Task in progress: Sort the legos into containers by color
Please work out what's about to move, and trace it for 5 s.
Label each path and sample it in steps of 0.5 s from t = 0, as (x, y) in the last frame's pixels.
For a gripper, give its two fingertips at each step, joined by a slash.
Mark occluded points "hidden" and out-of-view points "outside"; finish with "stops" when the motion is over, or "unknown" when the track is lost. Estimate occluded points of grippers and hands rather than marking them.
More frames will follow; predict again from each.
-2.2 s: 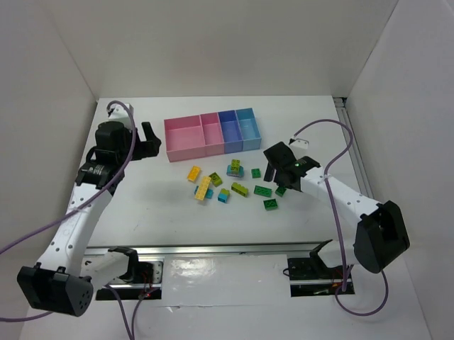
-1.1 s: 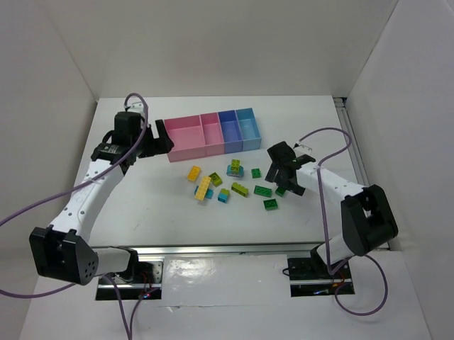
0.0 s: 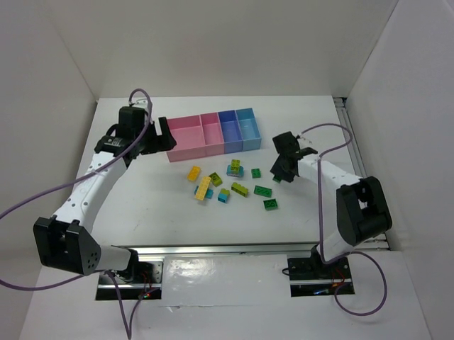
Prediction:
small dark green brick: (278, 178) (254, 126) (244, 125) stops
small dark green brick: (256, 173) (256, 173) (256, 173) (256, 173) (256, 173) (252, 145) (249, 122) stops
long dark green brick: (262, 191) (262, 191) (262, 191) (262, 191) (262, 191) (262, 191) (262, 191) (262, 191) (264, 191) (264, 190) (261, 178)
robot's left gripper: (148, 146)/(171, 143) (149, 151)/(172, 147) (150, 153)/(172, 149) (151, 159)/(174, 155) (151, 159)/(174, 155) (148, 159)/(171, 156) (146, 161)/(169, 158) (148, 161)/(171, 158) stops
robot's right gripper: (276, 172)/(283, 176) (250, 121)/(258, 124) (257, 132)/(273, 138) (251, 175)/(270, 176) (253, 174)/(260, 174) (245, 132)/(253, 133) (251, 134)/(266, 136) (261, 185)/(281, 188) (258, 192)/(278, 189) (256, 188)/(272, 185) (256, 174)/(264, 173)

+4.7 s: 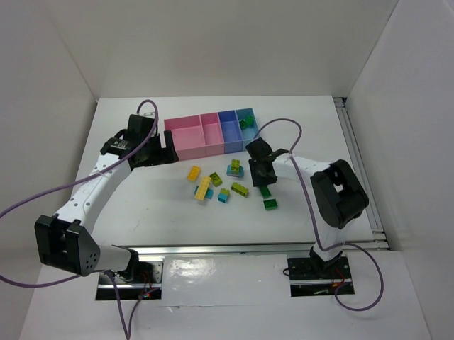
long dark green brick: (264, 190) (258, 167) (248, 129) (245, 131) stops
medium dark green brick: (270, 205) (270, 205) (270, 205) (270, 205) (270, 205) (270, 205) hidden (248, 130) stops
short yellow brick: (194, 173) (194, 173) (194, 173) (194, 173) (194, 173) (194, 173) (194, 173) (194, 173) (194, 173) (194, 172) (188, 146)
robot's left gripper: (150, 162)/(173, 159) (151, 162)/(174, 159) (148, 163)/(172, 160) (149, 164)/(172, 161) (155, 164)/(178, 162) (157, 165)/(180, 163) (160, 166)/(183, 164) (161, 168)/(183, 168) (178, 180)/(194, 180) (189, 174)/(195, 174) (190, 157)/(194, 157)
robot's right gripper: (258, 185)/(265, 183) (253, 160)/(261, 159) (241, 113)/(256, 115) (263, 163)/(285, 167) (260, 204)/(282, 205) (264, 203)/(277, 203) (251, 140)/(264, 141) (249, 120)/(265, 123) (265, 153)/(282, 156) stops

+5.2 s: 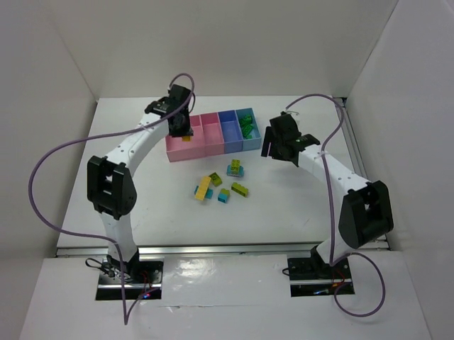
long yellow brick: (203, 188) (203, 188) (203, 188) (203, 188) (203, 186) (206, 172) (210, 161) (211, 161) (209, 160) (206, 160) (196, 152)
cyan rectangular brick: (204, 193) (204, 193) (204, 193) (204, 193) (204, 190) (211, 176) (221, 165) (221, 165) (220, 166) (223, 166) (234, 166)
small green square brick: hidden hidden hidden hidden hidden hidden (215, 163) (216, 163) (215, 164) (217, 164) (228, 165)
robot's left gripper: (182, 135)/(186, 135) (173, 141)/(191, 139) (192, 177)/(212, 182) (194, 182)/(210, 186) (201, 183)/(208, 185) (200, 163)/(204, 163) (215, 159)/(217, 159) (215, 158)/(217, 157) (215, 158)/(216, 158) (213, 159)/(214, 158) (203, 156)/(205, 155)
robot's right gripper: (266, 153)/(284, 156) (266, 162)/(284, 165) (262, 165)/(281, 167) (261, 165)/(280, 168) (261, 166)/(279, 168) (244, 175)/(260, 172) (228, 192)/(242, 176) (217, 183)/(231, 166) (210, 173)/(221, 158) (210, 168)/(216, 161) (225, 169)/(233, 163)

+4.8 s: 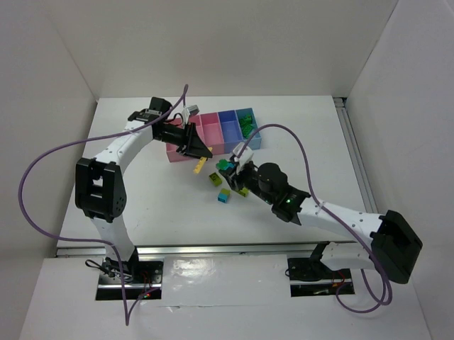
long yellow brick: (203, 161) (187, 141) (185, 144) (184, 145) hidden hidden hidden (184, 145) stops
cyan rectangular brick: (228, 166) (242, 166) (245, 171) (240, 173) (235, 183) (233, 186) (234, 185) (239, 171) (236, 138) (233, 126) (230, 127)
small green square brick: (222, 165) (237, 164) (241, 169) (238, 168) (232, 177) (231, 181) (230, 179) (214, 161) (197, 149) (192, 142) (194, 138)
robot's left gripper: (208, 159)/(209, 158) (187, 141)/(190, 139) (175, 134)/(193, 128) (192, 142)/(203, 141) (219, 166)/(222, 171) (228, 173)/(230, 178) (231, 177)/(231, 177) (217, 160)/(217, 160) (193, 144)/(193, 144) (184, 142)/(184, 142) (184, 141)/(184, 141)
robot's right gripper: (220, 170)/(226, 163) (234, 169)/(242, 163) (241, 176)/(248, 171) (234, 171)/(240, 166) (232, 183)/(233, 180) (232, 183)/(232, 180) (232, 181)/(233, 179) (237, 173)/(239, 171) (239, 135)/(246, 135) (228, 121)/(235, 121) (221, 115)/(234, 113)

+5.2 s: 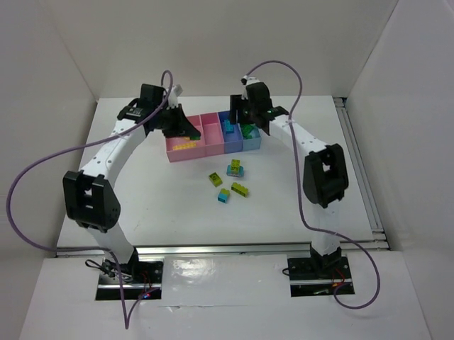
small dark green brick: (243, 125) (243, 125) (243, 125) (243, 125) (243, 125) (243, 125) (245, 130) (247, 134) hidden hidden hidden
small dark green brick: hidden (248, 119) hidden (248, 119) (248, 119) (248, 119) (251, 126) (254, 131) hidden (254, 131) (254, 131)
long dark green brick: (245, 132) (245, 132) (245, 132) (245, 132) (245, 132) (245, 132) (246, 139) (248, 144) hidden hidden hidden
medium dark green brick: (248, 130) (248, 130) (248, 130) (248, 130) (248, 130) (247, 130) (249, 136) (250, 142) hidden hidden hidden
cyan rectangular brick: (228, 127) (228, 127) (228, 127) (228, 127) (228, 127) hidden (232, 131) (233, 135) (233, 135) hidden hidden
small green square brick: (195, 137) (233, 123) (248, 123) (249, 126) (249, 127) (249, 127) (250, 133) (253, 139) hidden (253, 139) (253, 139)
robot's left gripper: (192, 135)/(192, 135) (230, 121)/(230, 121) (244, 121)/(244, 121) (239, 121)/(254, 118) (222, 116)/(235, 115) (218, 135)/(227, 135) (217, 147)/(223, 147) (217, 142)/(228, 142) (169, 125)/(181, 122) (172, 141)/(183, 138) (170, 143)/(181, 140)
robot's right gripper: (230, 118)/(244, 117) (260, 128)/(283, 132) (261, 148)/(284, 151) (261, 149)/(285, 152) (258, 154)/(281, 156) (256, 155)/(279, 157) (255, 157)/(277, 158) (237, 169)/(258, 168) (228, 167)/(248, 168) (227, 162)/(241, 163) (231, 168)/(240, 168)

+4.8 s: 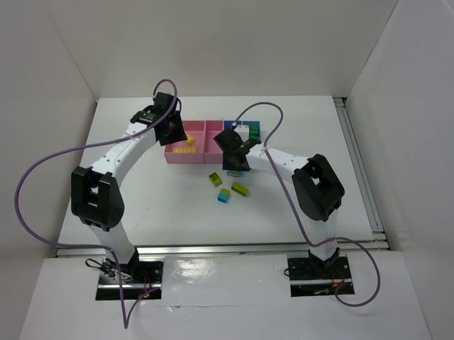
teal rounded brick: (235, 171) (234, 171) (240, 152) (237, 157) (236, 158) (236, 158) (235, 157) (241, 140) hidden hidden hidden
lime green brick: hidden hidden (249, 144) (245, 152) (243, 153) (244, 154) (248, 154) (263, 151) (268, 153) (260, 157) (251, 162)
robot's left gripper: (171, 142)/(182, 139) (171, 143)/(182, 140) (192, 149)/(208, 153) (220, 158)/(232, 171) (229, 158)/(239, 170) (232, 163)/(234, 166) (228, 160)/(231, 163) (235, 142)/(238, 144) (228, 139)/(232, 140) (222, 138)/(234, 142) (222, 149)/(228, 153)
robot's right gripper: (230, 167)/(241, 167) (231, 168)/(239, 168) (248, 141)/(255, 142) (243, 154)/(248, 155) (241, 154)/(245, 156) (242, 156)/(246, 158) (246, 156)/(250, 159) (259, 151)/(265, 154) (264, 153)/(270, 156) (262, 155)/(268, 158) (250, 161)/(253, 162)

